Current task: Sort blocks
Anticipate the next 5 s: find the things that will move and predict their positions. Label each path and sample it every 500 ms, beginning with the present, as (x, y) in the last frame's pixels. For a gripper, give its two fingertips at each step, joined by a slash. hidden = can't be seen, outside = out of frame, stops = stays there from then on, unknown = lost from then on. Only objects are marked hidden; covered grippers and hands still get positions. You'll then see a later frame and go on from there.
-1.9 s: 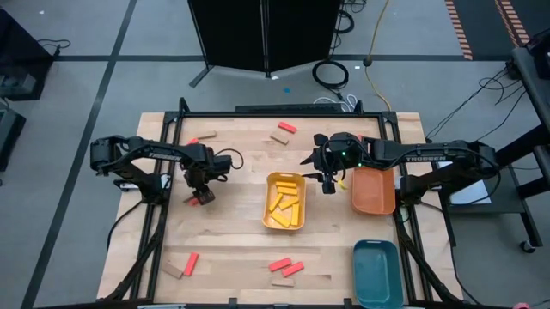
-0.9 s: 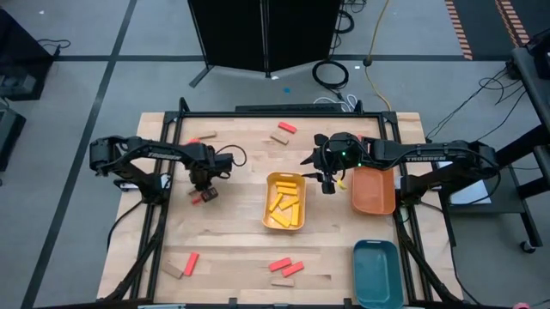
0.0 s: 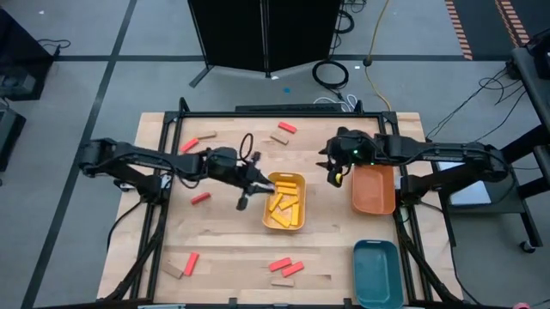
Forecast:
plain wooden block: (269, 186) (308, 211) (337, 237) (366, 263) (364, 270) (379, 273) stops
yellow bin with yellow blocks: (284, 201) (284, 201) (284, 201) (284, 201) (284, 201) (284, 201) (284, 201) (275, 189) stops
robot's left gripper: (277, 189)/(276, 191) (310, 212)/(309, 215) (347, 261)/(345, 264) (371, 265)/(370, 268) (369, 271)/(366, 276) (369, 260)/(364, 270) (339, 226)/(334, 235) (282, 201)/(279, 209) (265, 196)/(263, 206) (234, 167)/(236, 175) (242, 184)/(242, 184)
robot's right gripper: (316, 163)/(319, 153) (323, 151)/(328, 141) (323, 151)/(328, 142) (323, 151)/(327, 142) (323, 151)/(327, 142) (323, 151)/(327, 142) (323, 151)/(327, 142) (327, 156)/(330, 146) (326, 161)/(328, 151) (324, 180)/(326, 170) (321, 181)/(323, 171)

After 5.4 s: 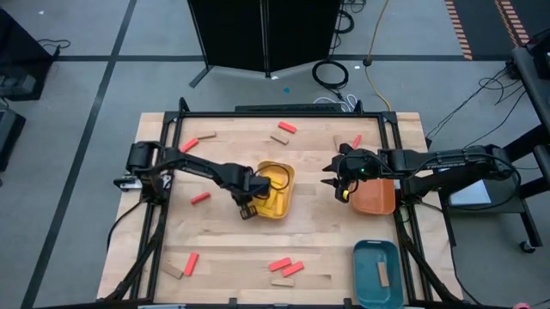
robot's left gripper: (246, 198)/(246, 198) (255, 200)/(255, 200) (222, 205)/(222, 205) (189, 250)/(189, 251) (185, 265)/(184, 275) (177, 267)/(175, 277) (174, 272)/(172, 282) (175, 270)/(172, 280) (181, 261)/(177, 271) (181, 254)/(177, 264) (181, 250)/(175, 265)

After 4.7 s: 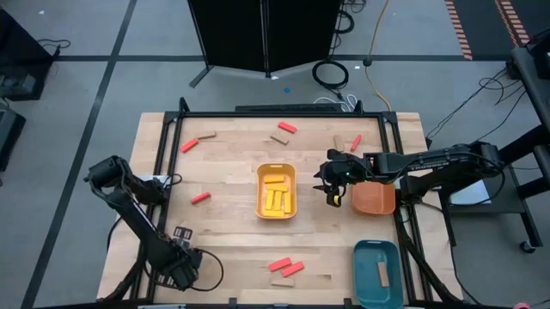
plain wooden block: hidden hidden hidden hidden hidden (283, 227) (316, 239) (350, 252) (363, 258) (364, 261) (367, 266)
robot's left gripper: (180, 253)/(175, 264) (183, 250)/(177, 265) (180, 253)/(177, 261) (177, 251)/(175, 256) (228, 216)/(228, 221) (294, 226)/(292, 232) (344, 238)/(342, 244) (374, 260)/(373, 266) (374, 260)/(373, 266) (376, 254)/(373, 266) (374, 252)/(370, 266)
robot's right gripper: (313, 187)/(314, 177) (313, 187)/(313, 177) (313, 187)/(313, 177) (313, 187)/(313, 177) (313, 186)/(313, 177) (327, 188)/(328, 179) (346, 173)/(349, 165) stops

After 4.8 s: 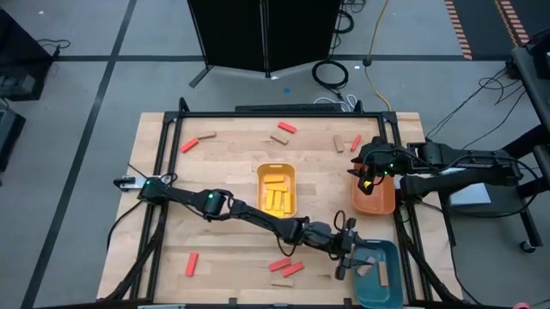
plain wooden block: (339, 143) (339, 143) (339, 143) hidden hidden hidden hidden hidden hidden (279, 155) (277, 159)
robot's left gripper: (376, 252)/(373, 266) (360, 229)/(354, 242) (317, 160)/(315, 172) (298, 116)/(299, 126) (282, 98)/(285, 108) (278, 100)/(282, 110) (282, 108)/(284, 119) (282, 111)/(284, 122) (272, 128)/(273, 138) (268, 143)/(267, 152) (271, 151)/(269, 162)
robot's right gripper: (348, 171)/(351, 162) (349, 171)/(352, 163) (352, 162)/(356, 154) (346, 151)/(353, 144) (341, 144)/(348, 139) (336, 146)/(344, 142) (333, 147)/(341, 144) (333, 150)/(341, 146) (334, 153)/(337, 151) (292, 154)/(294, 151) (279, 169)/(280, 164)

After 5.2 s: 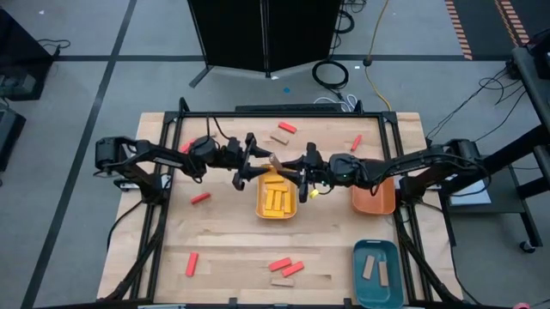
plain wooden block: (276, 162) (276, 163) (276, 163) (279, 182) (283, 206) (317, 227) (352, 248) (365, 267) (367, 286) stops
robot's left gripper: (274, 157)/(271, 171) (283, 158)/(279, 177) (282, 160)/(281, 172) (282, 164)/(281, 169) (289, 208)/(287, 214) (335, 276)/(333, 283) (372, 267)/(372, 274) (370, 260)/(370, 267) (369, 264)/(367, 279) (339, 261)/(335, 275) (270, 221)/(267, 233)
robot's right gripper: (278, 170)/(279, 165) (278, 170)/(279, 165) (278, 170)/(279, 165) (284, 172)/(286, 162) (315, 170)/(318, 162) (318, 180)/(321, 173) (318, 184)/(321, 178) (318, 181)/(321, 174) (317, 177)/(321, 170) (318, 186)/(320, 179) (320, 194)/(321, 186)

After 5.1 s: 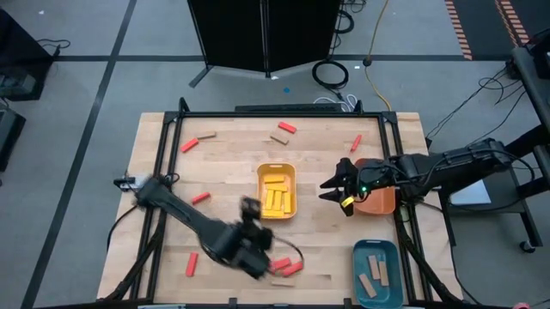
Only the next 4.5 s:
plain wooden block: (206, 135) hidden hidden hidden hidden hidden (238, 162) (249, 197) (283, 242) (331, 261)
robot's left gripper: (260, 210)/(257, 223) (212, 154)/(215, 165) (209, 132)/(210, 142) (206, 129)/(206, 139) (205, 132)/(205, 141) (204, 136)/(205, 141) (223, 148)/(223, 151) (251, 198)/(249, 202) (286, 249)/(284, 255) (340, 259)/(338, 265)
robot's right gripper: (319, 196)/(320, 187) (310, 210)/(310, 201) (305, 214)/(306, 205) (304, 214)/(304, 205) (304, 215)/(304, 205) (304, 215)/(305, 205) (304, 215)/(305, 205) (305, 215)/(306, 205) (319, 210)/(320, 201) (326, 202)/(327, 193)

